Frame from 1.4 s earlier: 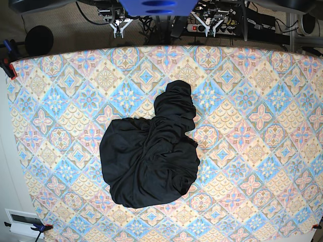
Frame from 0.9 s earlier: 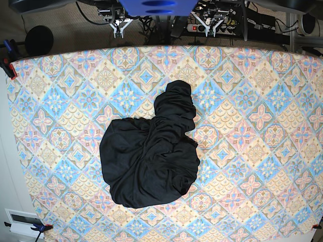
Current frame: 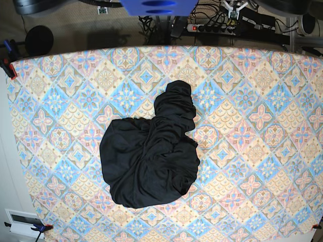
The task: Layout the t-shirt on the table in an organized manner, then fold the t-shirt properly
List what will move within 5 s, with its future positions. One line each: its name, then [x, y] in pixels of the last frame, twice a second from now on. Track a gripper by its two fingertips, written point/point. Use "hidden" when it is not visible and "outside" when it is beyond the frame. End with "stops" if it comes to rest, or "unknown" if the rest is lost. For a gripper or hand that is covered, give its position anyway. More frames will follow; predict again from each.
black long-sleeved t-shirt: [154, 151] [154, 151] [154, 151] [155, 151] [157, 152] [159, 152] [189, 147] [209, 140] [213, 138] [213, 137] [214, 136]
robot's left gripper: [231, 5]/[231, 5] [238, 20]/[237, 20] [253, 62]/[253, 62] [225, 107]/[224, 107] [190, 113]/[178, 109] [210, 113]/[209, 112] [288, 117]/[286, 118] [306, 96]/[303, 97] [299, 124]/[291, 127] [254, 152]/[243, 152] [232, 148]/[232, 148]
robot's right gripper: outside [101, 11]/[101, 11] [91, 26]/[91, 26] [108, 81]/[107, 81] [113, 93]/[113, 93] [118, 94]/[118, 94] [146, 111]/[143, 112] [148, 126]/[143, 128] [149, 134]/[144, 136] [149, 135]/[144, 137] [147, 139]/[142, 141]

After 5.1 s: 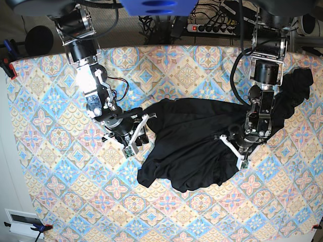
black long-sleeved t-shirt: [215, 136] [209, 130] [203, 125] [201, 123] [200, 121] [199, 121] [199, 122] [180, 128] [157, 134] [153, 138] [161, 140]
robot's left gripper: [229, 152]/[228, 152] [191, 144]/[190, 144] [142, 85]/[142, 84] [177, 104]/[168, 96] [244, 134]/[235, 132] [251, 131]/[242, 130] [251, 131]/[242, 130] [250, 133]/[242, 132] [238, 139]/[229, 138] [204, 158]/[196, 155] [149, 142]/[143, 138]
robot's right gripper: [146, 138]/[141, 140] [122, 149]/[117, 150] [102, 148]/[97, 149] [129, 133]/[122, 136] [155, 129]/[147, 134] [162, 127]/[154, 133] [155, 145]/[154, 146] [106, 164]/[105, 164] [53, 178]/[52, 178] [62, 157]/[53, 157] [84, 140]/[75, 142]

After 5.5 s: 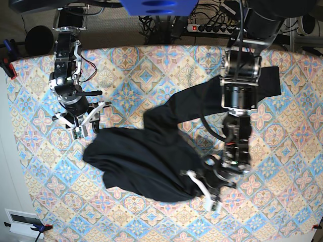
black long-sleeved t-shirt: [170, 143] [192, 144] [215, 146] [215, 146] [215, 146] [215, 146] [215, 146] [215, 146] [192, 149] [164, 155] [164, 155]
robot's left gripper: [190, 193]/[188, 192] [242, 186]/[241, 185] [284, 153]/[273, 153] [264, 127]/[252, 127] [257, 120]/[246, 120] [257, 120]/[246, 120] [257, 121]/[246, 121] [257, 121]/[246, 121] [257, 121]/[246, 121] [251, 120]/[240, 120] [244, 138]/[234, 138]
robot's right gripper: [96, 129]/[87, 130] [118, 115]/[109, 120] [133, 123]/[125, 128] [159, 136]/[152, 141] [153, 156]/[142, 161] [151, 155]/[137, 160] [149, 152]/[138, 155] [145, 153]/[144, 154] [96, 187]/[95, 187] [68, 195]/[59, 195] [112, 144]/[103, 148]

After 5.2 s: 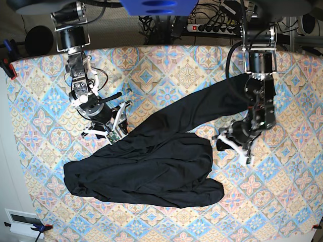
black long-sleeved t-shirt: [164, 155] [164, 155] [174, 152] [182, 150] [185, 149] [185, 149] [185, 149] [184, 148] [178, 147] [168, 144] [162, 144]
robot's left gripper: [226, 147]/[216, 148] [192, 152]/[191, 152] [224, 156]/[223, 155] [253, 141]/[251, 141] [259, 140]/[255, 141] [262, 138]/[254, 139] [263, 137]/[255, 139] [264, 138]/[258, 140] [270, 139]/[264, 140] [270, 139]/[264, 140] [261, 123]/[254, 122]
robot's right gripper: [124, 131]/[116, 135] [135, 124]/[126, 128] [116, 140]/[108, 143] [121, 146]/[114, 148] [124, 144]/[112, 146] [108, 148]/[96, 148] [111, 152]/[100, 152] [101, 171]/[100, 171] [76, 149]/[75, 149] [52, 141]/[51, 141] [43, 144]/[37, 144]

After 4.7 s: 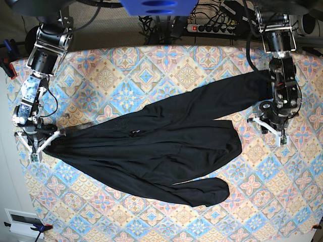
black long-sleeved t-shirt: [164, 144] [160, 144] [155, 145] [151, 146] [151, 146] [151, 146] [148, 142] [142, 136] [133, 131] [130, 130] [130, 130]
robot's left gripper: [267, 133]/[261, 133] [258, 116]/[251, 114] [221, 105]/[212, 101] [183, 62]/[183, 61] [219, 82]/[219, 82] [226, 93]/[226, 92] [227, 94]/[227, 93] [239, 115]/[238, 115] [244, 124]/[243, 124] [232, 141]/[226, 141] [207, 137]/[199, 136]
robot's right gripper: [48, 143]/[45, 143] [48, 138]/[41, 138] [58, 128]/[51, 128] [61, 125]/[54, 125] [90, 121]/[83, 124] [105, 111]/[94, 120] [103, 114]/[102, 115] [71, 90]/[71, 91] [47, 84]/[47, 84] stops

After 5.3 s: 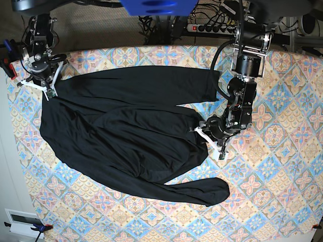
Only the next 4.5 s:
black long-sleeved t-shirt: [130, 130] [130, 130] [130, 130] [130, 130] [130, 130] [136, 129] [137, 127] [137, 126] stops
robot's left gripper: [203, 139]/[195, 138] [200, 141]/[200, 141] [237, 152]/[236, 152] [210, 132]/[197, 131] [193, 136]/[193, 136] [251, 153]/[251, 153] [248, 103]/[247, 103] [253, 127]/[244, 126] [194, 157]/[185, 155] [195, 162]/[194, 162]

